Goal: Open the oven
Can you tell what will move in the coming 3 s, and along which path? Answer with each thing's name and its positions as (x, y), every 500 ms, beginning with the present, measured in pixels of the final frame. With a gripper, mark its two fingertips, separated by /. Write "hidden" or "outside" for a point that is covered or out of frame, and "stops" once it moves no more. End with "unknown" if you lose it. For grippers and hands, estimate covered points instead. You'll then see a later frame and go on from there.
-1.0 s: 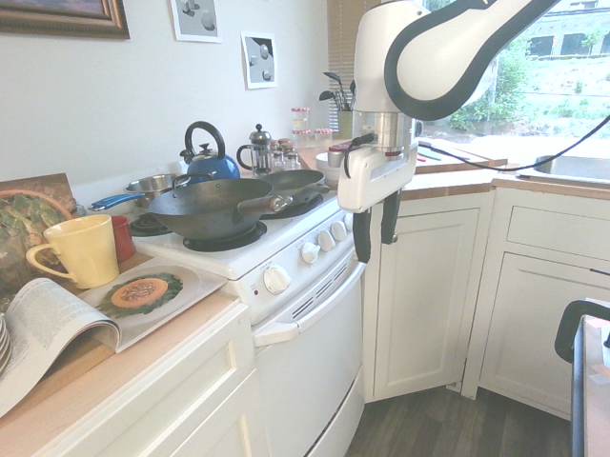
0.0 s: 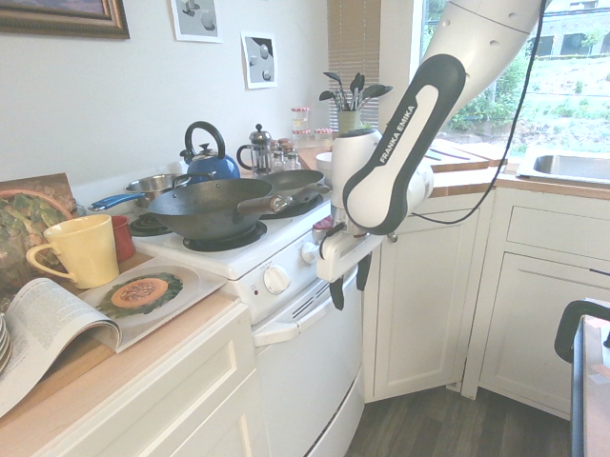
white oven door: (313, 355) (313, 355) (313, 355) (315, 357) (324, 367) (334, 377) (340, 383)
robot gripper: (340, 308)/(360, 289) (326, 319)/(346, 298) (353, 344)/(372, 323) (332, 301)/(353, 282) (352, 324)/(371, 305) (371, 347)/(389, 327) (383, 361)/(400, 340)

